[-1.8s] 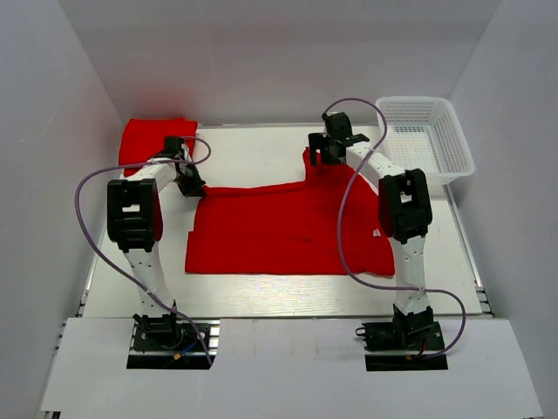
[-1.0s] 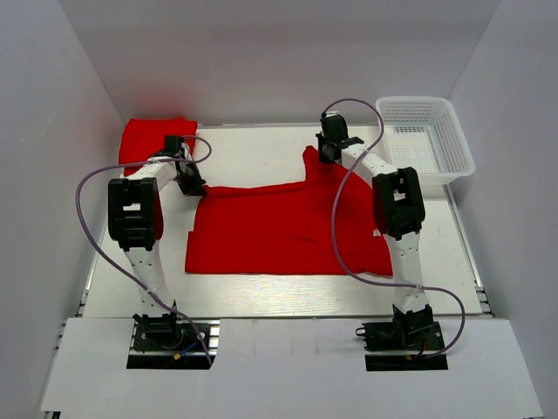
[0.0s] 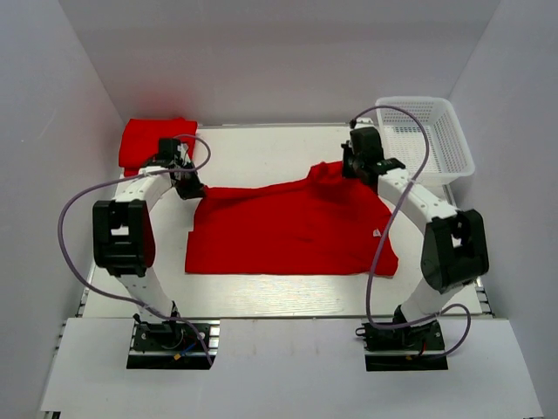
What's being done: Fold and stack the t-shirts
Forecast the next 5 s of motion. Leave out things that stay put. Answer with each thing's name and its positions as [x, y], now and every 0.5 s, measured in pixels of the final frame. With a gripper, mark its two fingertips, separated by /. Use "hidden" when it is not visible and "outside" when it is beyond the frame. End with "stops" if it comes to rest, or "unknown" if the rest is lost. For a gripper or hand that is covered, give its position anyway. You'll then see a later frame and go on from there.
red t-shirt with white neck label: [296, 225] [295, 232] [295, 238] stops
robot's left gripper: [205, 195]/[205, 195] [201, 200]/[201, 200] [201, 216]/[201, 216] [187, 223]/[208, 212] [179, 217]/[203, 204] [194, 217]/[201, 214] [201, 223]/[201, 223] [201, 206]/[201, 206] [187, 224]/[205, 214] [187, 224]/[207, 212] [200, 218]/[200, 218]
robot's right gripper: [347, 168]/[347, 168] [364, 188]/[364, 188] [369, 222]/[369, 222] [362, 262]/[381, 267] [358, 235]/[386, 240] [354, 219]/[381, 225] [354, 215]/[379, 223] stops

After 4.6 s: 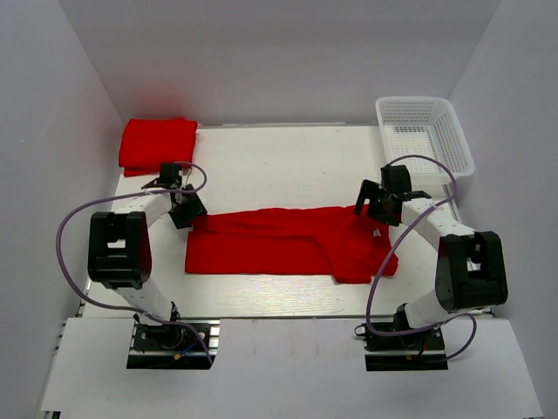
robot's left gripper: [192, 224]/[205, 216] [199, 212]/[199, 212] [198, 206]/[198, 206] [201, 185]/[201, 185] [189, 208]/[200, 202] [180, 203]/[203, 191] [189, 202]/[212, 190] [198, 184]/[219, 174] [212, 220]/[232, 210] stops
robot's right gripper: [356, 213]/[380, 220] [356, 213]/[380, 220] [356, 212]/[381, 219] [356, 212]/[380, 219] [356, 212]/[380, 219] [355, 212]/[380, 219] [356, 212]/[381, 219] [354, 213]/[379, 220] [367, 215]/[367, 215] [376, 205]/[376, 205] [359, 209]/[384, 215]

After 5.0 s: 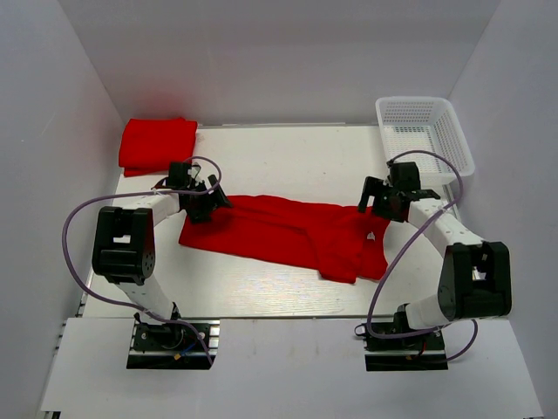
robot's left gripper: [211, 218]/[231, 206] [210, 218]/[231, 206] [210, 218]/[230, 207] [209, 219]/[229, 207] [209, 219]/[229, 207] [208, 219]/[229, 207] [213, 193]/[234, 183] [216, 222]/[237, 213] [242, 293]/[263, 284] [269, 230]/[293, 231] [210, 211]/[236, 201]
robot's right gripper: [359, 209]/[383, 216] [354, 213]/[372, 218] [367, 213]/[367, 213] [374, 205]/[374, 205] [372, 200]/[372, 200] [358, 197]/[381, 204] [344, 223]/[365, 230] [332, 228]/[352, 238] [295, 158]/[312, 164] [287, 156]/[306, 156] [287, 193]/[308, 190]

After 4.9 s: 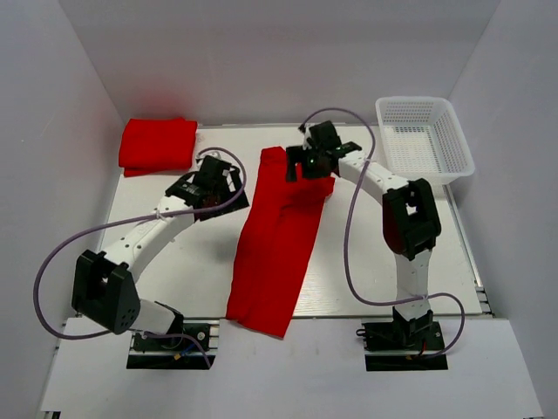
red t-shirt with white neck label: [280, 237] [285, 228] [313, 192] stops
robot's left gripper: [216, 213]/[244, 204] [204, 201]/[230, 192] [227, 197]/[251, 192] [264, 227]/[286, 231] [240, 253]/[266, 254] [216, 255]/[245, 252] [203, 252]/[232, 246] [202, 256]/[230, 249] [201, 260]/[229, 253] stops
robot's right gripper: [287, 179]/[309, 176] [293, 177]/[314, 178] [318, 145]/[337, 145] [326, 181]/[348, 179] [317, 237]/[334, 234] [286, 256]/[303, 255] [279, 259]/[297, 259] [275, 253]/[293, 254] [281, 251]/[281, 251] [278, 249]/[278, 249] [265, 231]/[265, 231]

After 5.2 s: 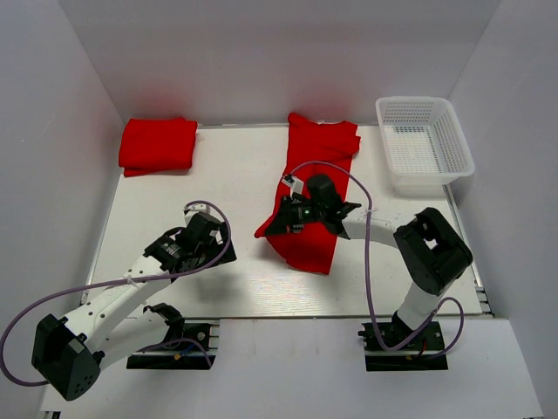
red t-shirt with white neck label: [312, 191] [312, 193] [312, 193] [312, 193] [312, 193] [312, 194] [311, 197] [308, 204] [308, 199] [310, 184] [310, 179]
robot's left gripper: [204, 261]/[232, 254] [205, 262]/[233, 256] [208, 261]/[236, 255] [225, 255]/[252, 252] [251, 246]/[270, 249] [268, 250]/[272, 251] [261, 259]/[261, 259] [265, 267]/[265, 267] [277, 242]/[277, 242] [277, 189]/[277, 189] [279, 169]/[279, 169]
robot's right gripper: [264, 232]/[264, 232] [280, 253]/[298, 252] [286, 259]/[305, 257] [290, 257]/[310, 254] [317, 263]/[341, 264] [318, 263]/[332, 265] [333, 274]/[333, 274] [332, 285]/[332, 285] [329, 260]/[329, 260] [335, 211]/[335, 211] [338, 193]/[338, 193]

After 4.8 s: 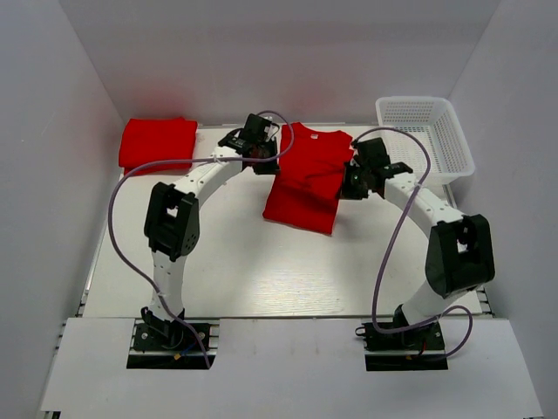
red t-shirt with white neck label: [310, 180] [310, 178] [310, 178] [310, 178] [310, 178] [310, 178] [310, 178] [310, 178] [310, 178] [311, 200] [311, 209]
robot's left gripper: [278, 172]/[278, 172] [281, 168]/[281, 168] [270, 160]/[291, 155] [263, 158]/[285, 156] [268, 167]/[290, 169] [261, 166]/[284, 164] [250, 189]/[273, 191] [258, 207]/[275, 209] [270, 215]/[270, 215] [271, 234]/[271, 234] [281, 217]/[281, 217]
robot's right gripper: [337, 197]/[337, 197] [339, 191]/[339, 191] [333, 163]/[349, 169] [326, 171]/[345, 174] [321, 190]/[338, 194] [324, 193]/[343, 197] [323, 220]/[343, 224] [320, 225]/[338, 230] [328, 229]/[328, 229] [338, 242]/[338, 242] [347, 233]/[347, 233]

